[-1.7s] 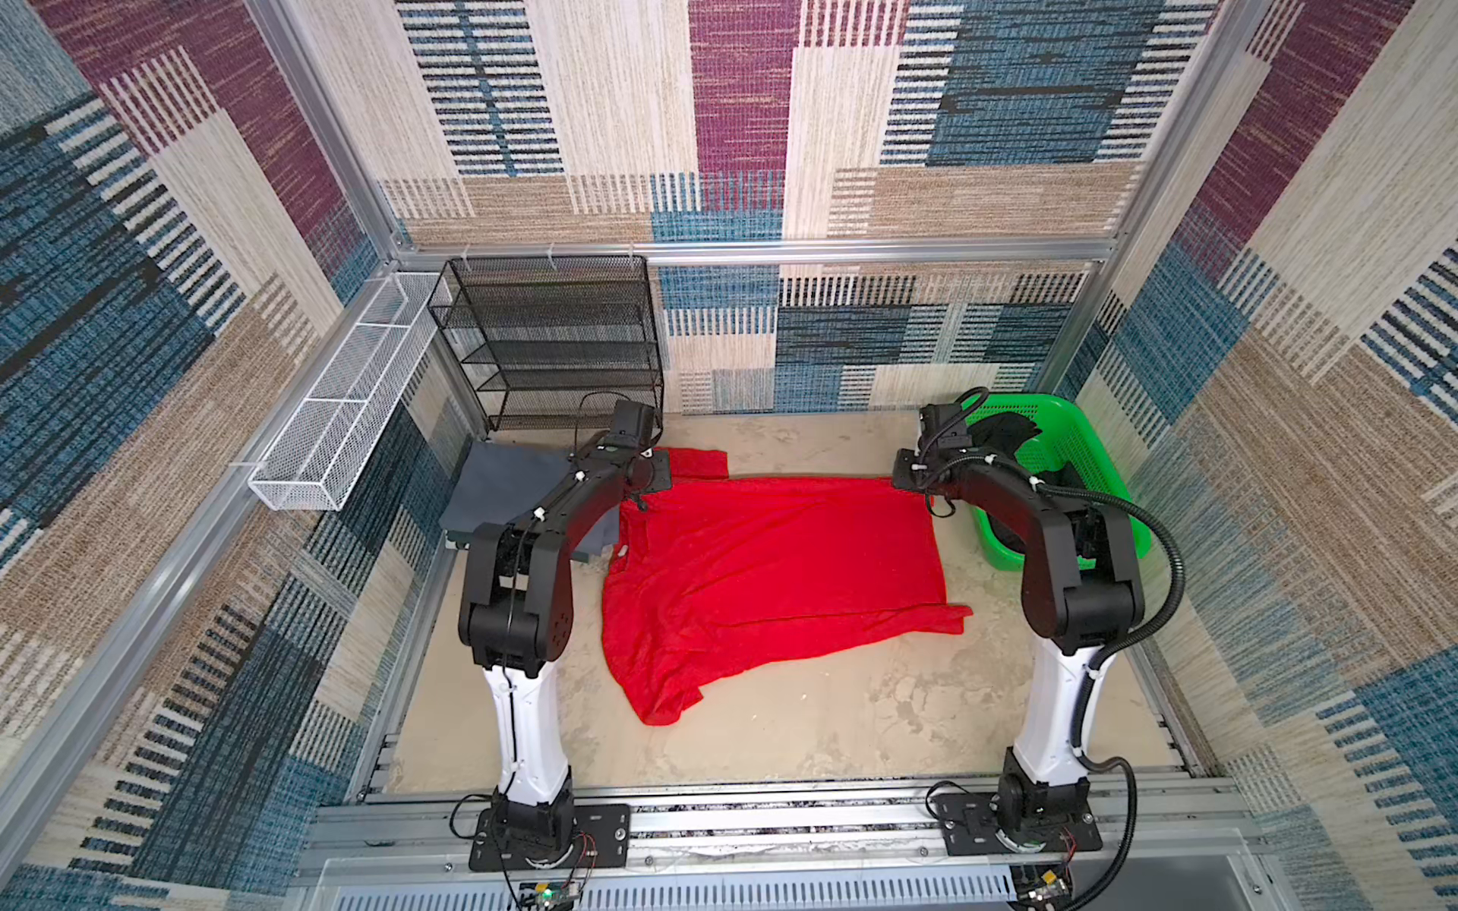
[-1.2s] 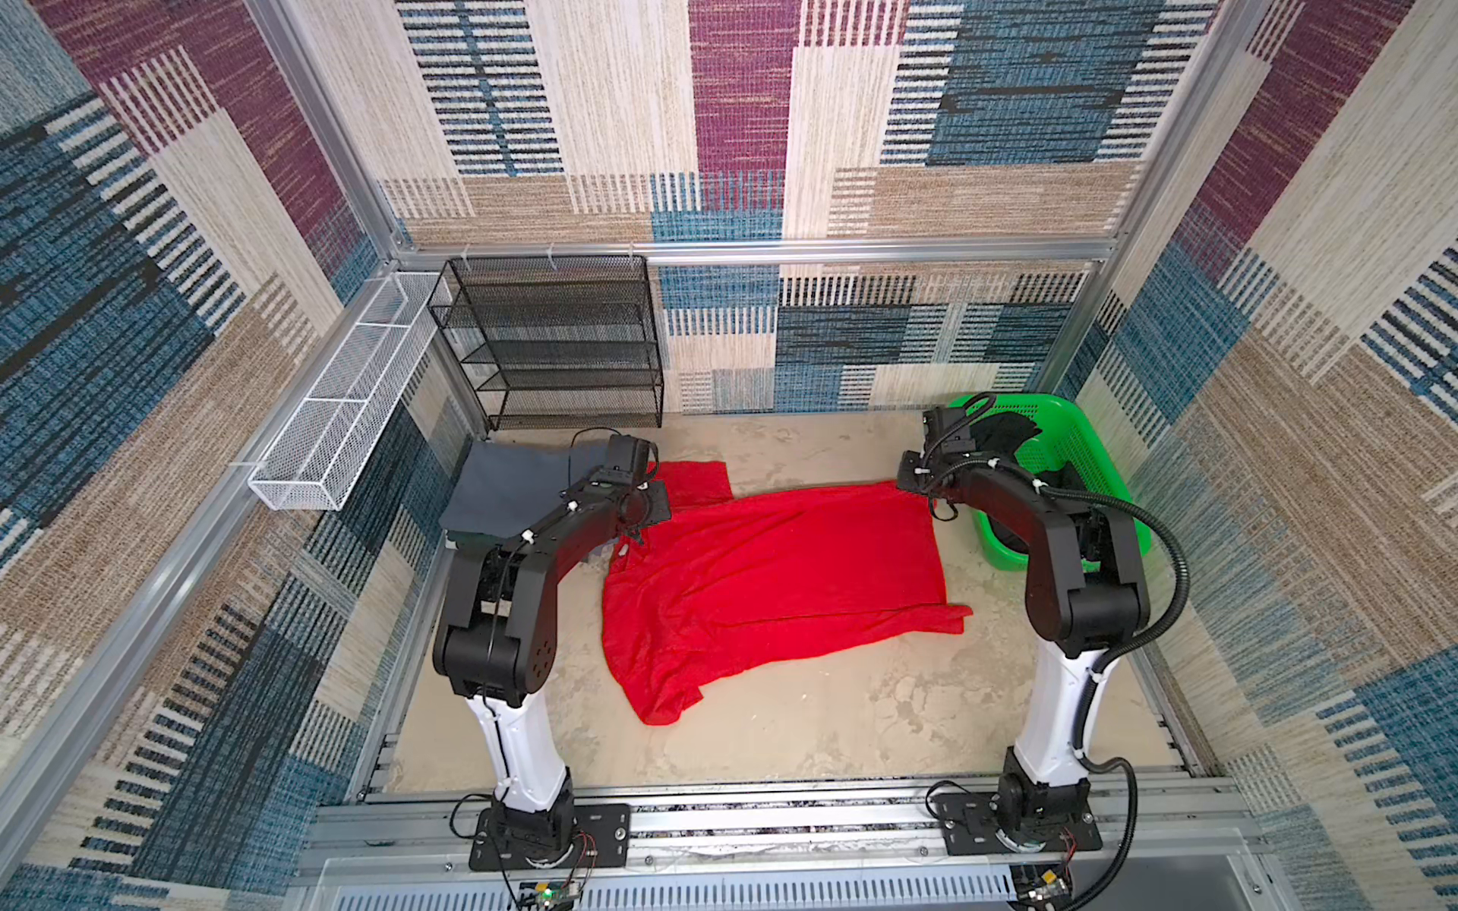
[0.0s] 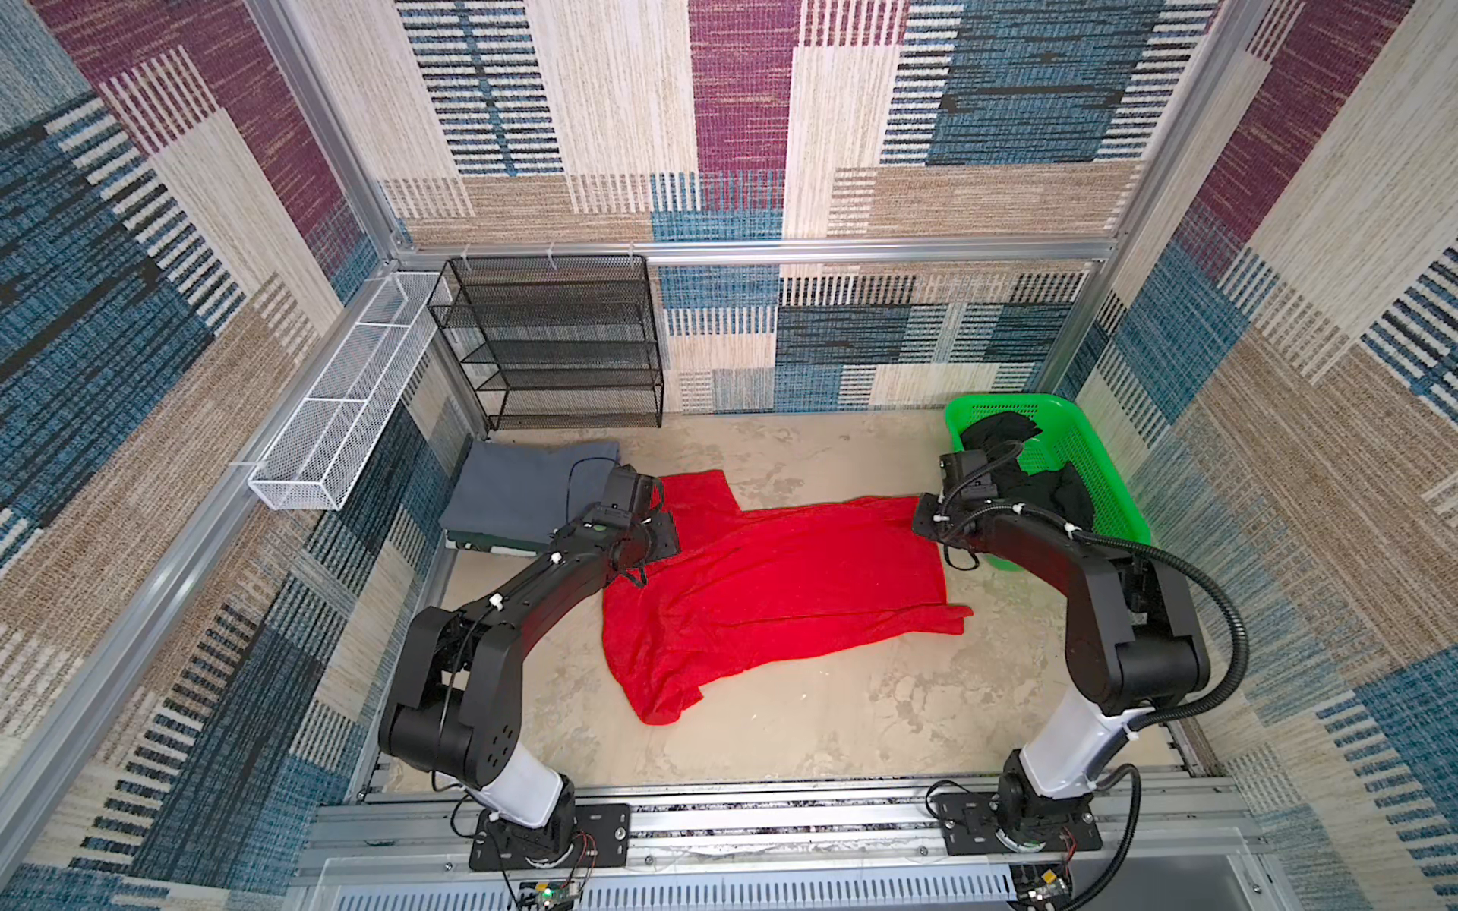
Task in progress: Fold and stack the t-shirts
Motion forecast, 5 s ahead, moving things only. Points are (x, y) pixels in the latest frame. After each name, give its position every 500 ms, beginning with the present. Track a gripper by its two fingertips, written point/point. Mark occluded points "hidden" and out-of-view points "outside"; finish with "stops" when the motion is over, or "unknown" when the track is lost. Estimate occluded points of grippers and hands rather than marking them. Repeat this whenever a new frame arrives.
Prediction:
left gripper: (670, 522)/(677, 551) (684, 478)/(690, 504) (687, 466)/(690, 485) (682, 475)/(682, 485) (674, 467)/(674, 474) (671, 468)/(671, 475) (678, 481)/(678, 488) (700, 519)/(699, 534) (720, 579)/(713, 611) (720, 598)/(713, 637) (680, 577)/(688, 616)
right gripper: (920, 503)/(916, 531) (914, 510)/(904, 539) (910, 512)/(899, 542) (909, 512)/(898, 542) (907, 512)/(895, 541) (906, 509)/(895, 538) (904, 504)/(893, 534) (904, 502)/(892, 532) (902, 507)/(891, 536) (882, 515)/(871, 545) (797, 530)/(788, 560)

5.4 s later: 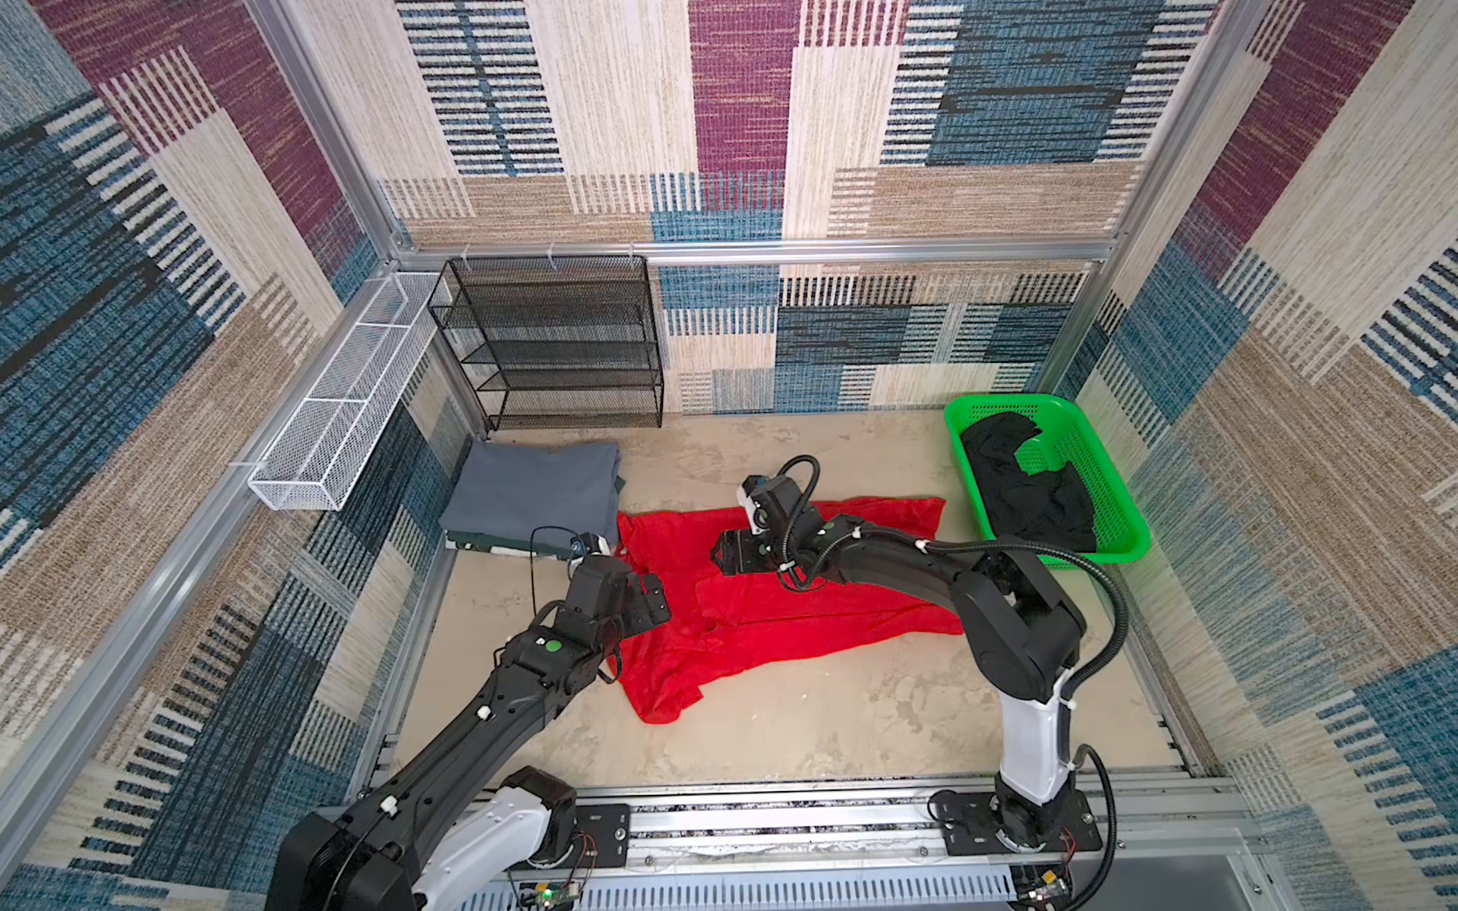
left gripper: (658, 581)/(670, 619) (653, 587)/(665, 625) (652, 594)/(663, 633) (652, 594)/(663, 633) (658, 592)/(670, 631) (667, 572)/(674, 610) (669, 528)/(678, 564) (678, 512)/(686, 543) (674, 515)/(683, 546) (670, 524)/(679, 555) (668, 534)/(676, 564)
right gripper: (720, 535)/(713, 565) (682, 555)/(692, 589) (693, 565)/(704, 596) (715, 563)/(724, 594) (756, 583)/(761, 615) (806, 540)/(800, 574) (880, 482)/(873, 513) (905, 467)/(900, 496) (910, 475)/(906, 503) stops

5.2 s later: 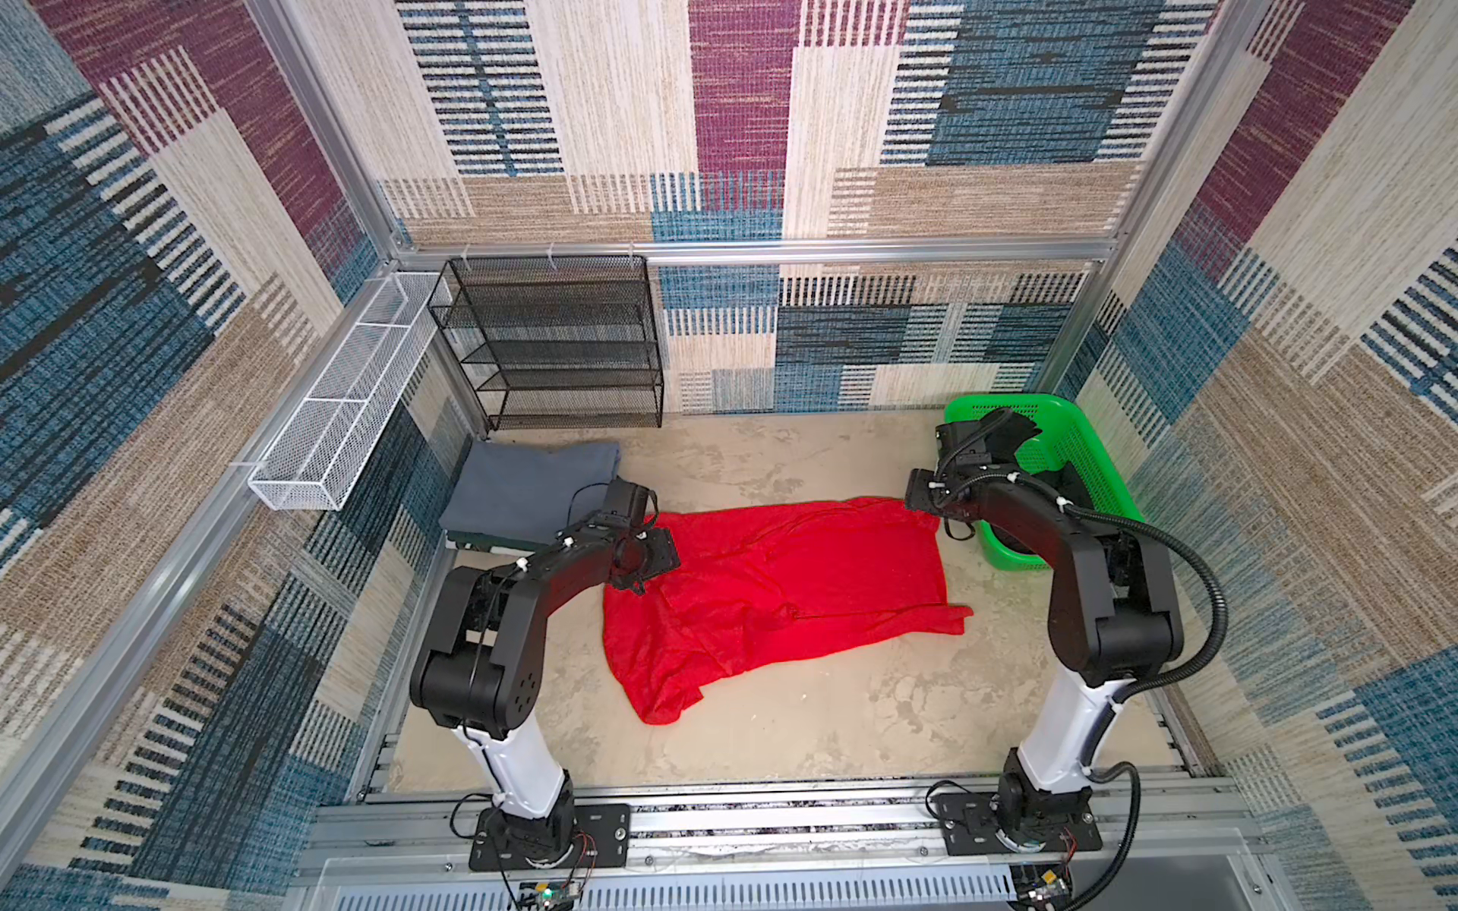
left gripper: (667, 537)/(674, 567) (669, 539)/(673, 553) (666, 530)/(668, 538) (650, 525)/(652, 532) (641, 529)/(643, 536) (645, 530)/(645, 537) (645, 528)/(645, 535) (643, 527)/(643, 534) (639, 527)/(639, 534) (636, 530)/(636, 537) (629, 533)/(629, 540)
right gripper: (911, 481)/(907, 506) (912, 493)/(910, 509) (913, 499)/(911, 509) (913, 498)/(913, 510) (920, 510)/(918, 532) (926, 516)/(918, 543) (890, 486)/(885, 510) (830, 494)/(828, 516) (816, 517)/(816, 534) stops

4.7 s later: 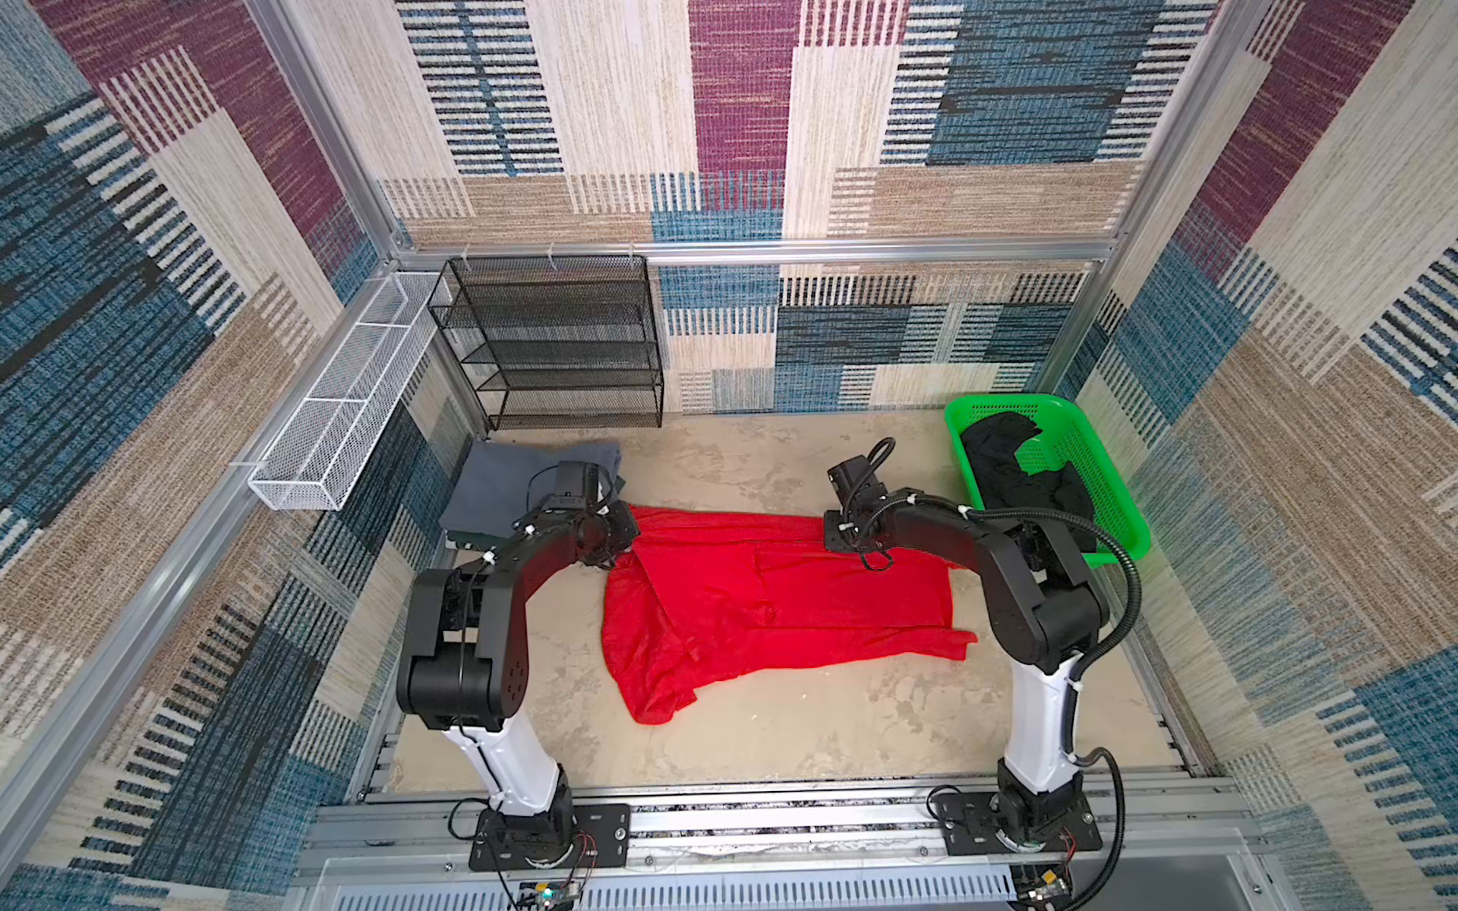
red t-shirt: (765, 601) (756, 592) (754, 590) (754, 590) (754, 590) (754, 588) (754, 583) stops
left gripper: (636, 531)/(636, 537) (624, 534)/(624, 541) (624, 535)/(624, 542) (622, 535)/(622, 542) (622, 535)/(622, 542) (620, 535)/(620, 542) (616, 535)/(616, 542) (615, 533)/(615, 540) (615, 533)/(615, 540) (617, 527)/(617, 533) (613, 501)/(622, 522)
right gripper: (827, 535)/(827, 544) (823, 511)/(825, 523) (855, 524)/(856, 541) (880, 508)/(880, 530) (888, 495)/(888, 513) (884, 498)/(884, 508) (887, 491)/(887, 500) (886, 479)/(886, 486) (886, 470)/(886, 477) (884, 463)/(884, 470) (885, 446)/(882, 468)

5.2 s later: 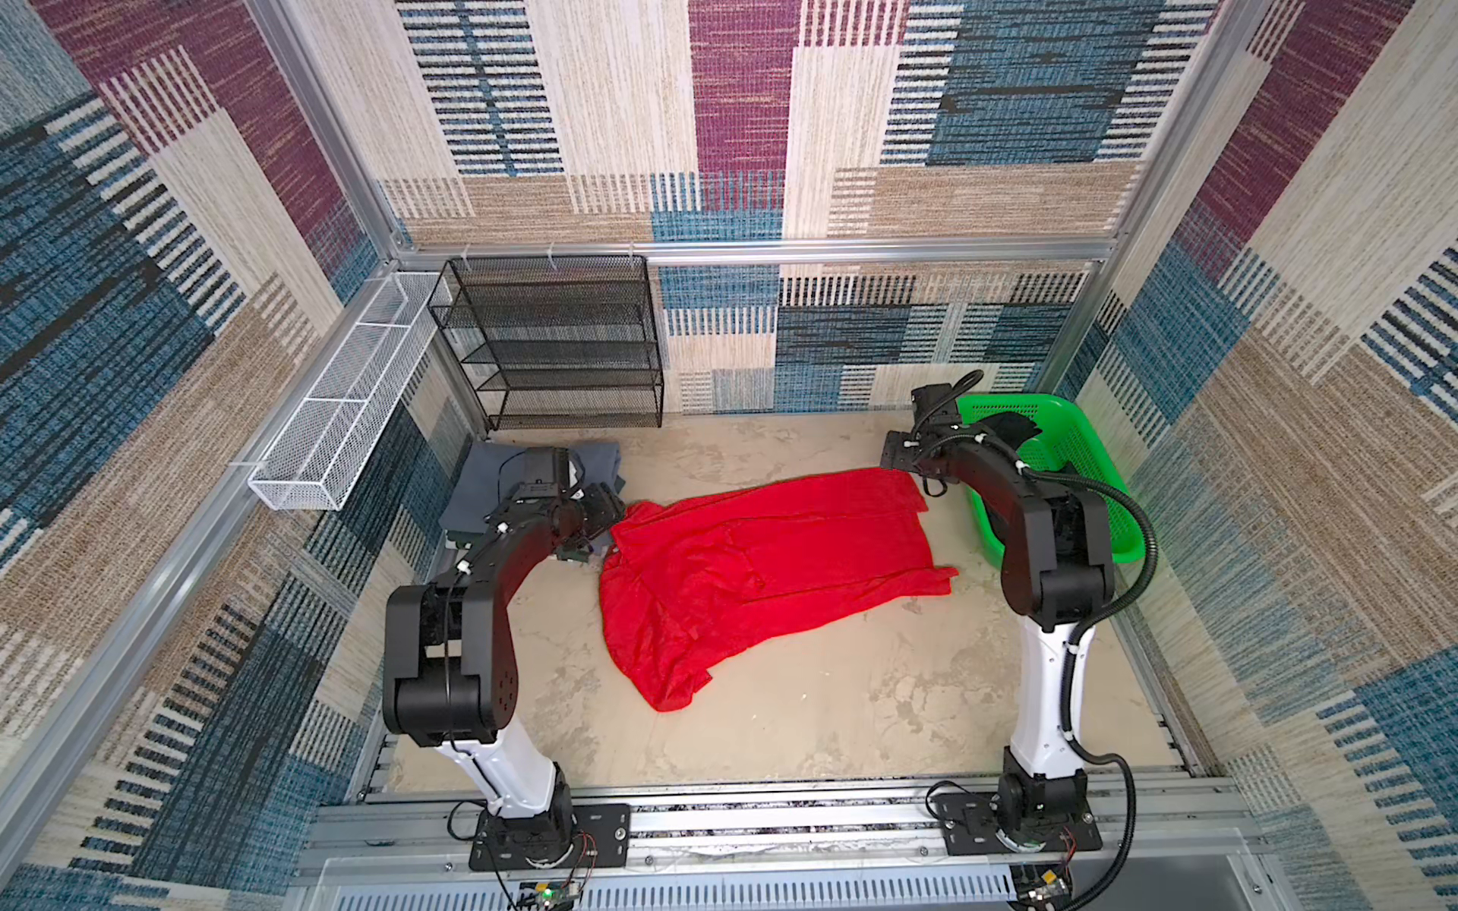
left gripper: (611, 490)/(624, 517) (628, 516)/(641, 551) (635, 572)/(646, 609) (644, 619)/(655, 657) (646, 646)/(655, 684) (650, 668)/(655, 698) (652, 674)/(654, 693) (654, 673)/(656, 684) (659, 680)/(659, 687) (662, 676)/(662, 682) (645, 670)/(645, 677)
right gripper: (886, 440)/(882, 467) (907, 502)/(901, 533) (926, 541)/(918, 575) (933, 551)/(925, 583) (935, 558)/(928, 586) (936, 565)/(929, 588) (934, 573)/(929, 588) (932, 581)/(929, 590) (930, 583)/(930, 590) stops

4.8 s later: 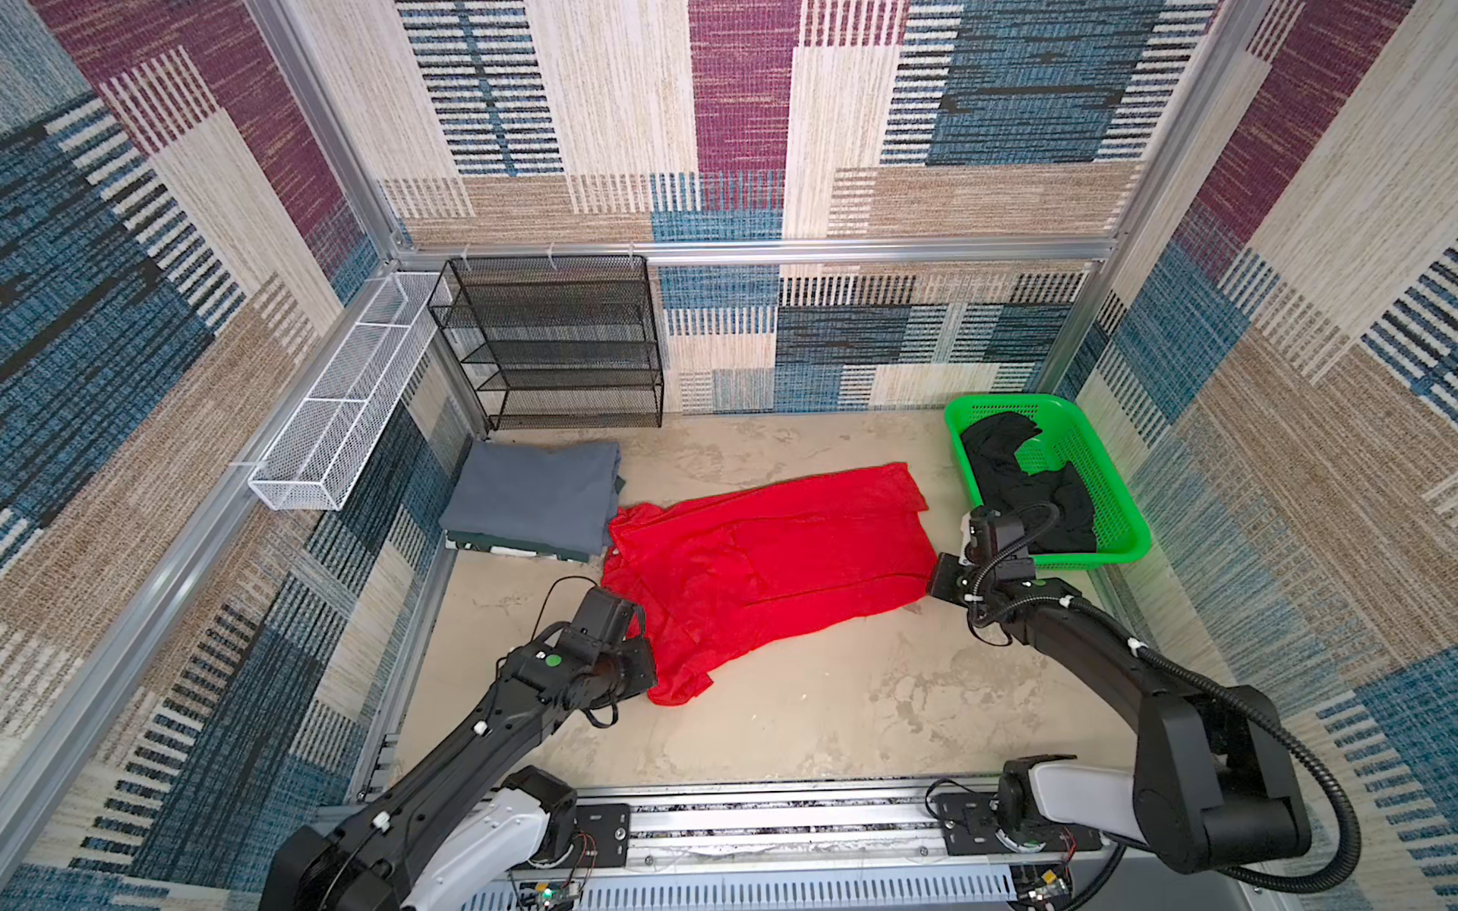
left gripper: (649, 672)/(649, 679) (638, 667)/(638, 674) (627, 670)/(627, 676) (631, 651)/(631, 658) (624, 617)/(624, 624) (629, 604)/(629, 613) (631, 593)/(634, 605) (631, 582)/(639, 599) (631, 571)/(644, 593) (635, 633)/(646, 660) (636, 660)/(640, 678)
right gripper: (932, 588)/(932, 594) (941, 601)/(939, 608) (945, 606)/(943, 613) (936, 604)/(934, 610) (929, 583)/(929, 590) (923, 568)/(923, 577) (920, 555)/(918, 569) (920, 543)/(914, 564) (920, 531)/(910, 559) (915, 527)/(904, 558) (908, 530)/(897, 560)

